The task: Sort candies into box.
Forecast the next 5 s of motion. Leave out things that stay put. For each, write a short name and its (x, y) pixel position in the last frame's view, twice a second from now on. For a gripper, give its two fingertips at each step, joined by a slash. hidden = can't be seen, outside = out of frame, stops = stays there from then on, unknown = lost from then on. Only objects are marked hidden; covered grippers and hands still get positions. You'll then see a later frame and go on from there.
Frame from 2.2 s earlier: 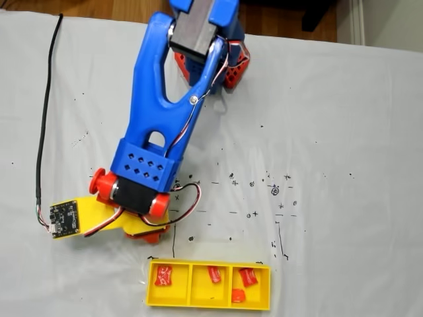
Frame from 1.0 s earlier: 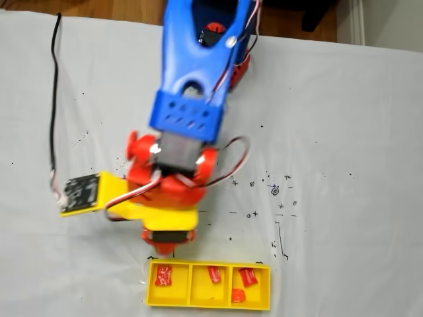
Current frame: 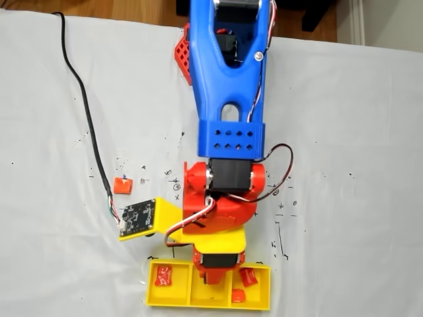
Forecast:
gripper: (221, 294)/(237, 294) (223, 310)/(246, 311) (223, 305)/(275, 308) (209, 297)/(211, 297) (150, 237)/(150, 237) (113, 184)/(113, 184) (112, 191)/(150, 185) (114, 200)/(156, 194) (117, 207)/(157, 203) (119, 206)/(159, 202) (118, 206)/(164, 199)

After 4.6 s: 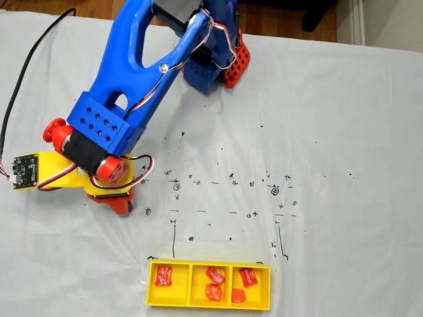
gripper: (118, 205)/(162, 200) (118, 207)/(164, 200) (118, 211)/(154, 206) (117, 209)/(130, 207) (123, 248)/(139, 249) (165, 288)/(181, 290) (178, 296)/(193, 298) (177, 302)/(224, 306) (177, 301)/(190, 302) (200, 281)/(200, 281) (237, 213)/(237, 213)

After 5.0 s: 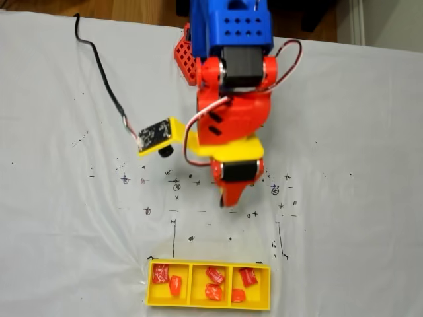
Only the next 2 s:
gripper: (237, 213)/(237, 213) (215, 160)/(215, 160) (214, 164)/(214, 164) (199, 163)/(200, 163) (197, 162)/(197, 162)

